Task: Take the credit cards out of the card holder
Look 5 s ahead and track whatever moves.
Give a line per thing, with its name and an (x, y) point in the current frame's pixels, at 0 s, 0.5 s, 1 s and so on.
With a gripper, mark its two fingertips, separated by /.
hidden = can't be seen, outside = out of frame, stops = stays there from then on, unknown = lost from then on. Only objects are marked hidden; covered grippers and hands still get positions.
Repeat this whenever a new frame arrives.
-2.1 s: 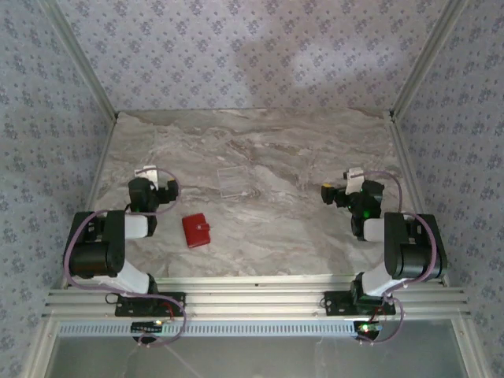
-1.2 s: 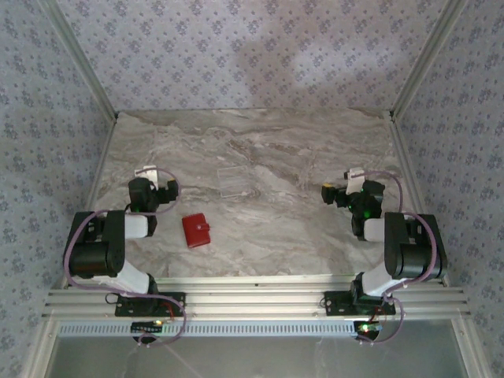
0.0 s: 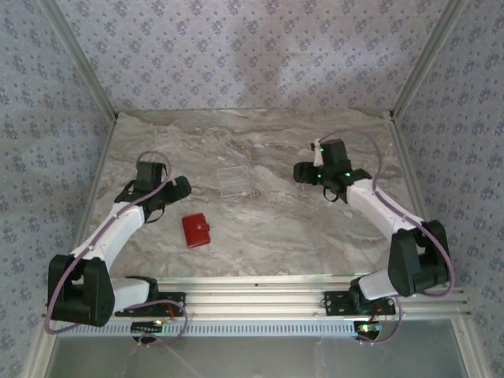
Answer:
red card holder: (196, 230) (196, 230) (196, 230) (196, 230) (197, 230) (203, 229) (220, 227) (235, 225) stops
clear acrylic card stand: (234, 182) (234, 182) (234, 182) (236, 182) (257, 184) (265, 184) stops
robot's left gripper: (160, 198)/(184, 186) (172, 219)/(196, 208) (170, 228)/(195, 217) (171, 231)/(196, 220) (183, 229)/(209, 222) (188, 232)/(212, 227) (208, 226)/(228, 224) (221, 220)/(245, 219) (210, 222)/(220, 215) (209, 223)/(216, 215) (214, 221)/(220, 215)
robot's right gripper: (297, 171)/(314, 171) (254, 167)/(263, 167) (243, 169)/(249, 168) (249, 171)/(251, 170) (275, 174)/(276, 174) (275, 172)/(284, 173) (281, 168)/(291, 169) (274, 179)/(285, 176) (248, 216)/(251, 206) (238, 228)/(239, 217) (238, 227)/(239, 222)

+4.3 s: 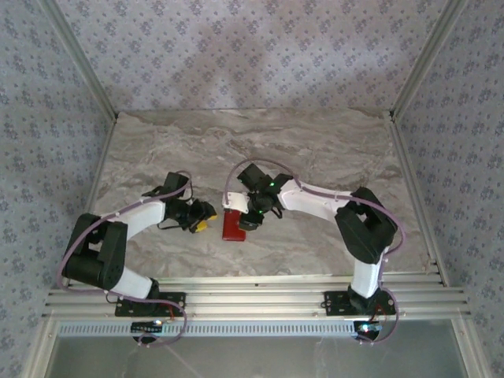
robot's left gripper: (207, 225)/(215, 217) (211, 223)/(218, 215) (220, 221)/(225, 214) (225, 223)/(229, 217) (217, 217)/(224, 210) (205, 217)/(214, 211) (204, 217)/(214, 211) (205, 220)/(215, 215) (215, 223)/(226, 218) (216, 222)/(232, 213) (215, 223)/(233, 213)
robot's right gripper: (241, 225)/(243, 215) (239, 229)/(239, 220) (237, 226)/(237, 223) (237, 227)/(237, 223) (242, 216)/(250, 206) (238, 219)/(257, 219) (239, 223)/(256, 223) (250, 227)/(258, 227) (251, 220)/(251, 220) (247, 214)/(247, 214) (241, 211)/(241, 211)

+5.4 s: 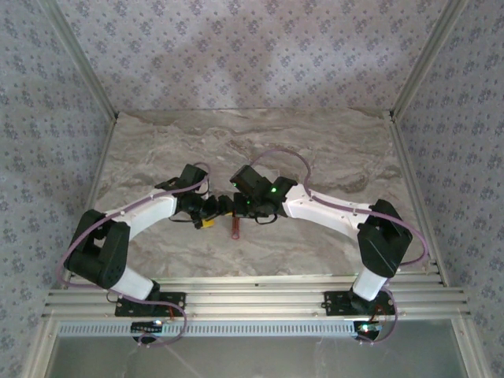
red card holder: (235, 222) (228, 223) (228, 222) (239, 224) (253, 228) (263, 230) (266, 231) stops
black credit card: hidden hidden (225, 222) (233, 224) (245, 228) (254, 230) (257, 230) (259, 230) stops
robot's left gripper: (214, 222)/(232, 212) (202, 221)/(221, 212) (198, 220)/(216, 211) (210, 219)/(224, 214) (222, 226)/(233, 222) (217, 226)/(228, 223) (216, 226)/(227, 223) (222, 210)/(233, 207) (223, 210)/(234, 207) (235, 212)/(244, 210) (244, 218)/(252, 216)
robot's right gripper: (240, 210)/(240, 210) (237, 209)/(237, 209) (235, 209)/(235, 209) (264, 217)/(264, 217) (286, 229)/(286, 229) (296, 228)/(296, 228) (299, 229)/(299, 229) (301, 230)/(301, 230) (302, 231)/(306, 231) (308, 222)/(319, 223) (275, 215)/(283, 216)

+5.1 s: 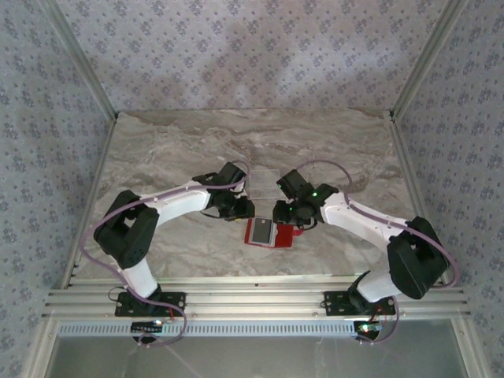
red card holder: (270, 232) (264, 235) stops
black credit card: (261, 231) (256, 233) stops
robot's left gripper: (244, 217)/(252, 216) (245, 218)/(254, 217) (241, 220)/(250, 219) (241, 231)/(249, 230) stops
robot's right gripper: (278, 218)/(286, 219) (282, 226)/(289, 226) (273, 230)/(280, 229) (269, 225)/(277, 225) (271, 229)/(277, 230) (268, 229)/(275, 230) (262, 233)/(270, 234) (262, 234)/(269, 234) (264, 233)/(267, 233) stops

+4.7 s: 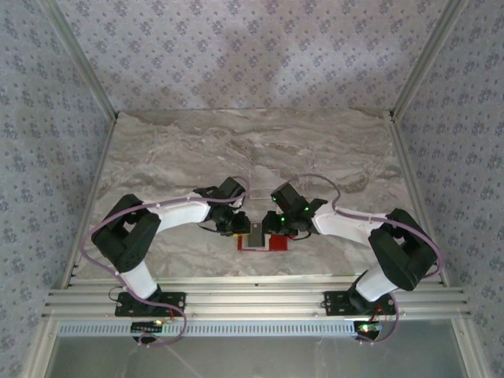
black credit card: (256, 235) (256, 235) (256, 235) (257, 235) (262, 234) (263, 234) (271, 233) (275, 210) (272, 192) (265, 182) (266, 187)
robot's left gripper: (242, 233)/(247, 233) (241, 234)/(247, 233) (242, 234)/(247, 233) (241, 234)/(247, 233) (242, 234)/(247, 233) (242, 234)/(247, 233) (239, 233)/(245, 233) (234, 225)/(241, 224) (219, 228)/(226, 227) stops
robot's right gripper: (265, 229)/(270, 230) (264, 231)/(268, 232) (261, 232)/(264, 233) (264, 232)/(265, 232) (267, 231)/(270, 232) (264, 231)/(266, 232) (274, 232)/(274, 232) (279, 208)/(279, 208) (273, 190)/(273, 190) (265, 181)/(265, 181) (267, 188)/(267, 188)

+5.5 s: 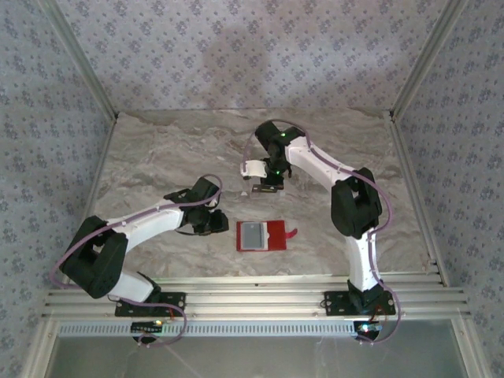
robot's left gripper: (219, 230)/(225, 228) (219, 230)/(225, 228) (219, 231)/(226, 230) (219, 232)/(226, 230) (220, 230)/(227, 228) (229, 227)/(235, 225) (239, 227)/(241, 226) (239, 231)/(239, 231) stops
robot's right gripper: (265, 187)/(265, 187) (265, 183)/(265, 183) (267, 188)/(267, 188) (264, 194)/(264, 189) (263, 181)/(263, 175) (260, 188)/(264, 184) (261, 226)/(266, 226) (244, 233)/(248, 234) (248, 236)/(254, 237) (259, 236)/(272, 235) (273, 235)/(280, 235)

